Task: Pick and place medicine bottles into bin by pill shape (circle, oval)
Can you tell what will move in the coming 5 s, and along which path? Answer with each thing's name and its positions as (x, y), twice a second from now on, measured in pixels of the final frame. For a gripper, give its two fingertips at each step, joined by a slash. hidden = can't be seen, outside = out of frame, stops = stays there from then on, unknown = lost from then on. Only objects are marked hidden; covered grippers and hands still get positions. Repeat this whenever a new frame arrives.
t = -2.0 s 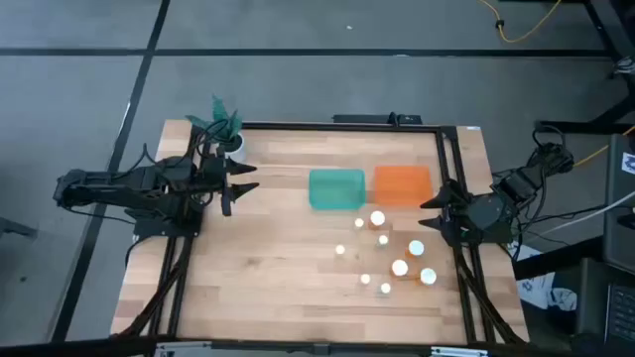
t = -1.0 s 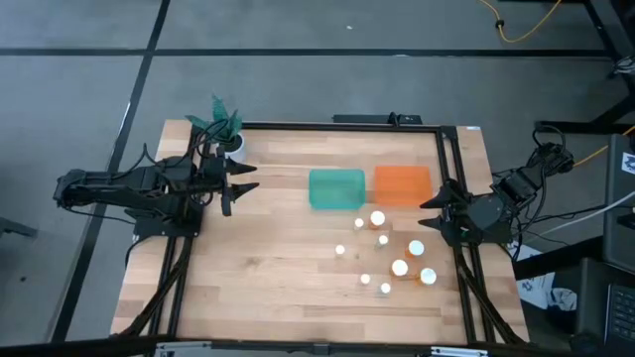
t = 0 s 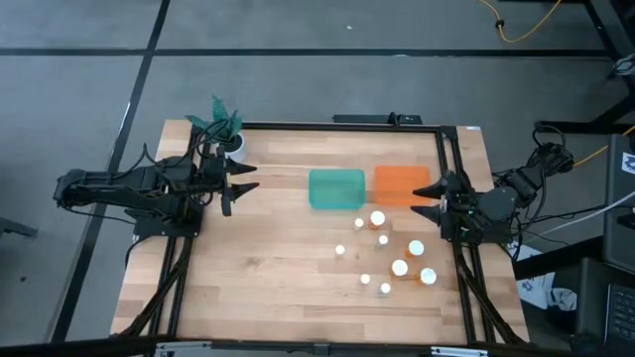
robot's left gripper: (257, 170)/(260, 183) (257, 169)/(259, 184) (263, 173)/(265, 187) (279, 178)/(282, 192) stops
robot's right gripper: (411, 208)/(413, 194) (411, 210)/(413, 195) (408, 216)/(409, 201) (395, 244)/(397, 228) (390, 244)/(392, 228) (388, 249)/(390, 233) (381, 250)/(383, 235) (384, 250)/(384, 243) (379, 208)/(379, 200) (389, 177)/(390, 171) (387, 184)/(388, 178)

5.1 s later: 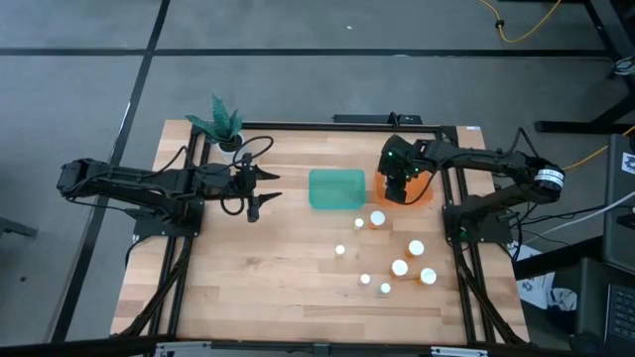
robot's right gripper: (387, 185)/(389, 179) (385, 186)/(388, 177) (378, 184)/(382, 174) (368, 226)/(368, 213) (363, 200)/(368, 193) (369, 241)/(371, 234) (369, 242)/(371, 235) (364, 239)/(366, 231) (364, 230)/(366, 222) stops

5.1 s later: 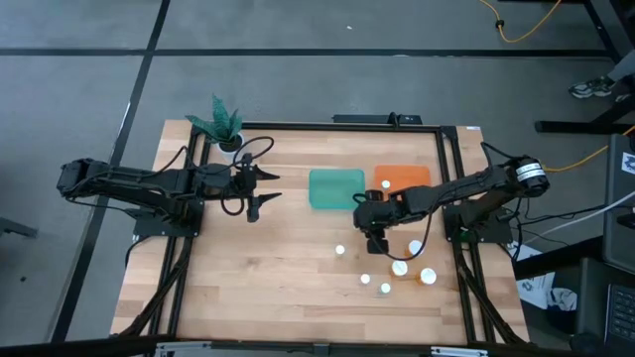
small white-capped medicine bottle: hidden hidden (358, 225) (358, 225) hidden hidden hidden hidden hidden hidden (403, 182)
robot's right gripper: (361, 232)/(361, 223) (355, 226)/(356, 216) (356, 231)/(359, 215) (362, 233)/(365, 216) (355, 231)/(358, 216) (357, 225)/(357, 219) (397, 177)/(403, 172) (402, 180)/(408, 178) (400, 180)/(406, 178) (399, 182)/(410, 178) (385, 171)/(395, 165)

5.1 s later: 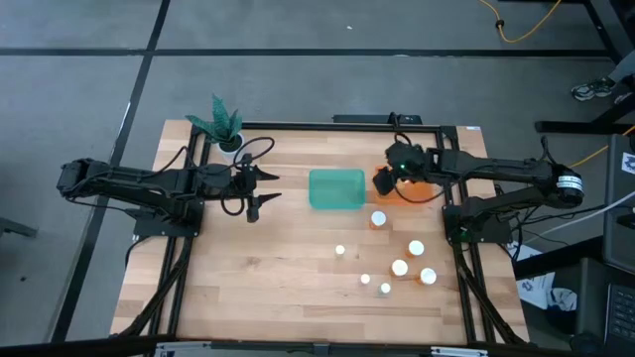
small white-capped medicine bottle: (339, 252) (339, 252) (339, 252) (339, 252) (339, 252) (339, 252) (338, 250) (354, 222) (387, 190) (402, 183) (401, 186)
robot's right gripper: (377, 172)/(386, 164) (353, 224)/(352, 211) (355, 247)/(352, 234) (346, 257)/(342, 245) (342, 258)/(337, 246) (340, 259)/(335, 247) (337, 255)/(334, 246) (344, 228)/(343, 223) (390, 184)/(394, 180) (397, 184)/(401, 182) (394, 184)/(399, 182)

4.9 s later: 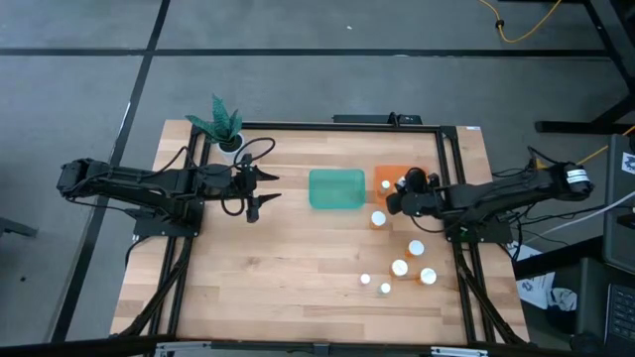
small white-capped medicine bottle: (402, 185) (398, 186) (395, 187) (395, 187) (394, 185) (396, 181) (394, 177) stops
robot's right gripper: (395, 185)/(399, 182) (392, 186)/(396, 184) (391, 187)/(397, 183) (390, 189)/(396, 185) (389, 185)/(395, 181) (391, 176)/(398, 173) (389, 174)/(396, 171) stops

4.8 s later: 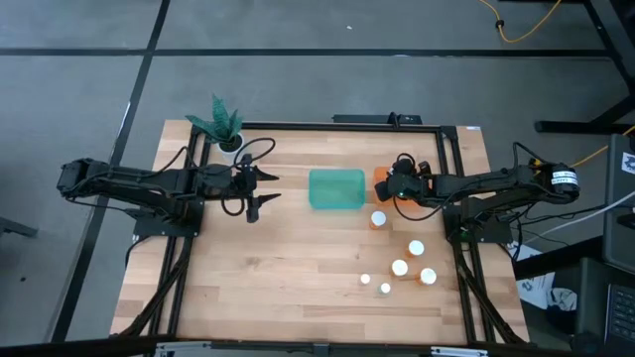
robot's right gripper: (387, 173)/(394, 170) (386, 174)/(396, 169) (384, 172)/(395, 167) (375, 201)/(382, 193) (381, 258)/(381, 246) (382, 274)/(377, 261) (379, 270)/(374, 257) (376, 275)/(370, 261) (379, 277)/(371, 258) (368, 283)/(360, 266) (368, 289)/(358, 273)

